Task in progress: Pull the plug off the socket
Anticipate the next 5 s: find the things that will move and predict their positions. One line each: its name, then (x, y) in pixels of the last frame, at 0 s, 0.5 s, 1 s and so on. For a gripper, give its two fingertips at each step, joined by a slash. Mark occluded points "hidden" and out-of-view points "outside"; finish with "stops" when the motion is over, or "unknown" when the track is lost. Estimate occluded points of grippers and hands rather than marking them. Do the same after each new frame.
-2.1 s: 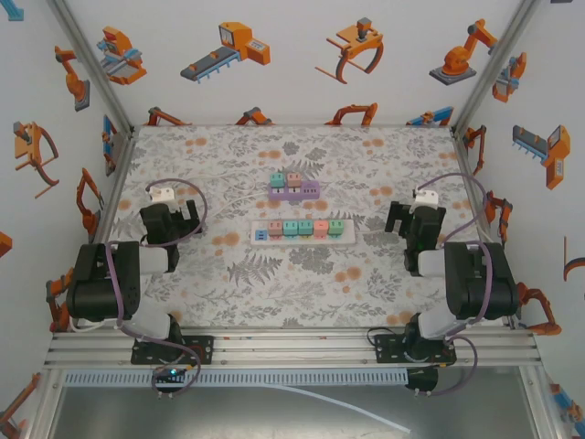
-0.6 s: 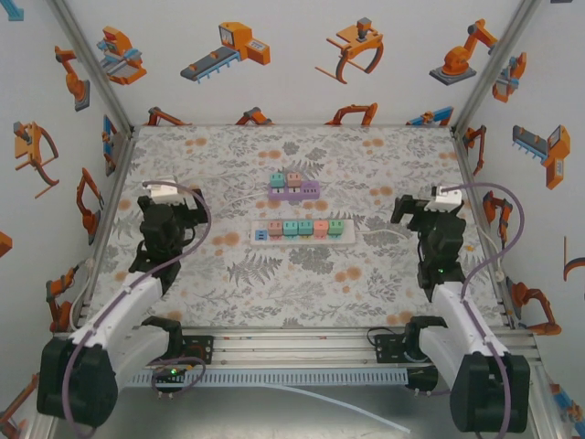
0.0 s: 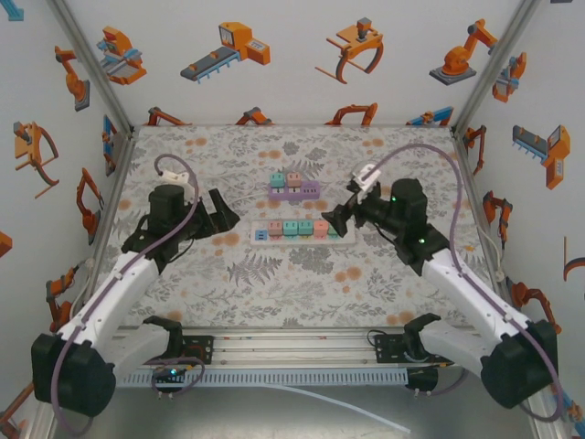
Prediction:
dusty pink plug: (275, 228) (275, 228) (275, 228) (275, 228) (275, 228) (274, 226) (270, 218) (273, 208) (305, 204) (329, 220) (346, 244)
robot's left gripper: (205, 210)/(232, 203) (223, 220)/(249, 211) (236, 219)/(255, 214) (243, 223)/(259, 220) (245, 222)/(260, 220) (245, 220)/(259, 218) (245, 219)/(259, 217) (240, 224)/(255, 221) (246, 203)/(263, 206) (276, 227)/(291, 252) (282, 233)/(297, 259)
robot's right gripper: (322, 201)/(344, 178) (272, 226)/(278, 199) (268, 232)/(268, 216) (267, 231)/(267, 221) (266, 230)/(266, 221) (264, 225)/(265, 216) (263, 221)/(264, 211) (266, 210)/(268, 200) (305, 184)/(313, 182) (352, 224)/(360, 228) (360, 238)/(366, 244)

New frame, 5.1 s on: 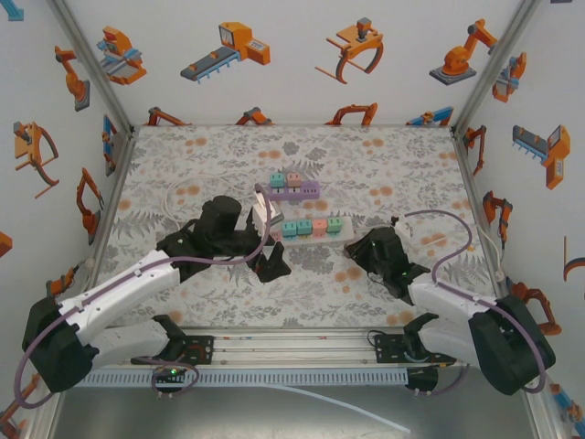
robot's left gripper: (282, 232)/(297, 258) (281, 231)/(298, 256) (278, 226)/(296, 252) (247, 209)/(277, 225) (220, 215)/(252, 215) (226, 223)/(250, 220) (232, 226)/(256, 223) (241, 226)/(257, 223) stops
robot's right gripper: (359, 237)/(365, 243) (359, 238)/(367, 247) (368, 238)/(378, 249) (355, 211)/(371, 212) (309, 214)/(317, 196) (285, 225)/(284, 206) (281, 233)/(279, 221) (281, 231)/(279, 222) (280, 231)/(279, 222) (280, 231)/(278, 221) (279, 227)/(278, 217)

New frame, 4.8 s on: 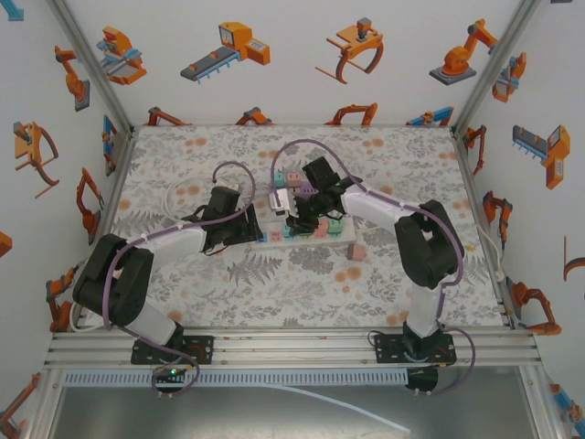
teal plug: (290, 229) (282, 218) (297, 193) (334, 222) (335, 255) stops
robot's left gripper: (243, 224)/(259, 222) (243, 224)/(259, 221) (240, 218)/(259, 216) (269, 217)/(287, 233) (289, 226)/(303, 252) (289, 226)/(304, 253) (286, 225)/(302, 251) (284, 223)/(301, 249) (275, 211)/(296, 237) (249, 208)/(278, 222) (231, 217)/(261, 218)
robot's right gripper: (281, 230)/(279, 221) (276, 219)/(275, 209) (296, 181)/(303, 176) (342, 206)/(349, 209) (344, 241)/(350, 246) (342, 239)/(347, 245) (345, 241)/(351, 249) (358, 235)/(366, 243) (360, 201)/(375, 200) (316, 200)/(328, 181) (290, 218)/(292, 197)

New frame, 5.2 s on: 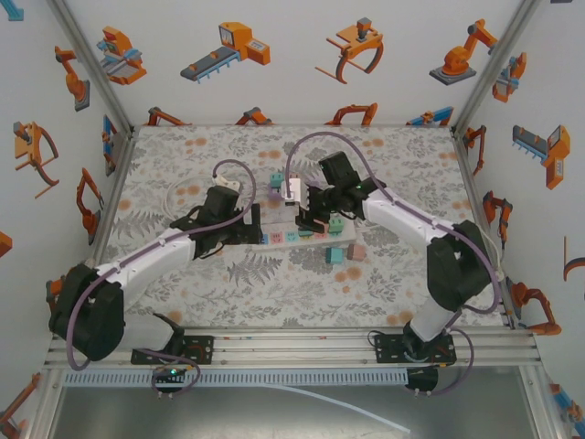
teal plug: (305, 228) (305, 228) (305, 228) (305, 229) (302, 225) (300, 218) (303, 219) (314, 235) (313, 252) (310, 255) (310, 257)
robot's left gripper: (231, 219)/(261, 220) (233, 225)/(263, 225) (236, 224)/(266, 224) (236, 224)/(266, 225) (236, 224)/(266, 224) (235, 221)/(265, 223) (241, 211)/(270, 222) (259, 219)/(279, 244) (269, 226)/(284, 254) (271, 228)/(285, 257) (271, 230)/(286, 259)
robot's right gripper: (290, 223)/(290, 204) (292, 230)/(291, 215) (292, 230)/(291, 220) (292, 229)/(291, 220) (289, 225)/(288, 216) (288, 214)/(288, 205) (300, 200)/(306, 195) (322, 214)/(329, 216) (316, 234)/(323, 238) (313, 237)/(320, 241) (316, 238)/(326, 244)

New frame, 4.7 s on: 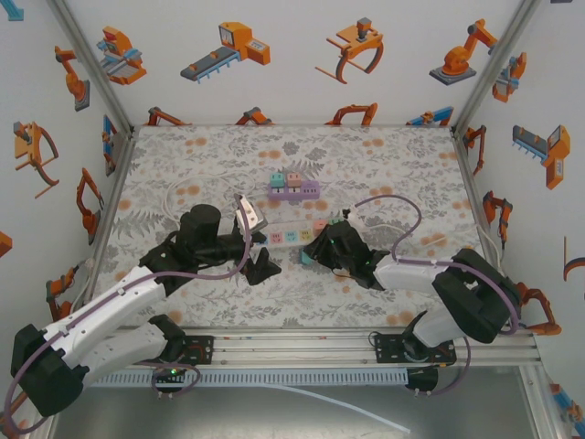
robot's left gripper: (271, 229)/(285, 259) (271, 230)/(285, 259) (270, 229)/(285, 257) (263, 223)/(281, 252) (252, 219)/(275, 244) (237, 214)/(266, 233) (233, 217)/(264, 230) (235, 220)/(265, 224) (240, 223)/(264, 225) (243, 223)/(264, 225) (247, 222)/(268, 224)
robot's right gripper: (313, 236)/(322, 241) (318, 237)/(328, 243) (326, 227)/(337, 232) (330, 206)/(346, 204) (312, 189)/(326, 179) (307, 219)/(317, 202) (305, 229)/(310, 212) (305, 234)/(306, 221) stops

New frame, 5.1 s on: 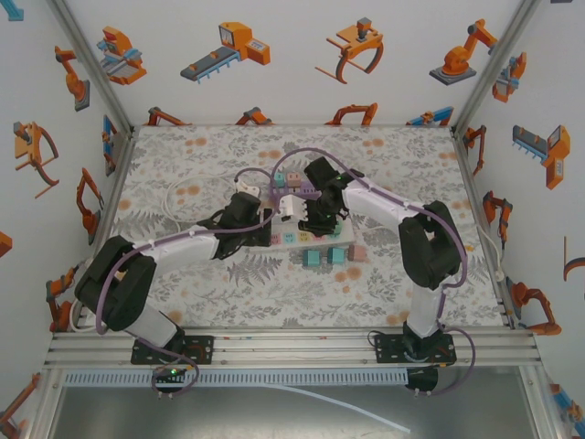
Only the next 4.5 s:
salmon plug: (317, 229) (315, 223) (314, 219) (309, 207) (307, 217) (292, 244) (282, 258) (284, 261) stops
robot's left gripper: (248, 221)/(270, 223) (253, 219)/(275, 221) (255, 218)/(277, 221) (254, 217)/(278, 221) (241, 211)/(264, 223) (252, 231)/(269, 257) (253, 233)/(271, 264) stops
robot's right gripper: (304, 233)/(304, 224) (302, 229)/(301, 219) (298, 222)/(298, 212) (297, 195)/(304, 188) (307, 195)/(315, 196) (288, 228)/(295, 231) (281, 241)/(288, 243) (286, 242)/(293, 245) (290, 241)/(299, 246) (298, 233)/(308, 238)

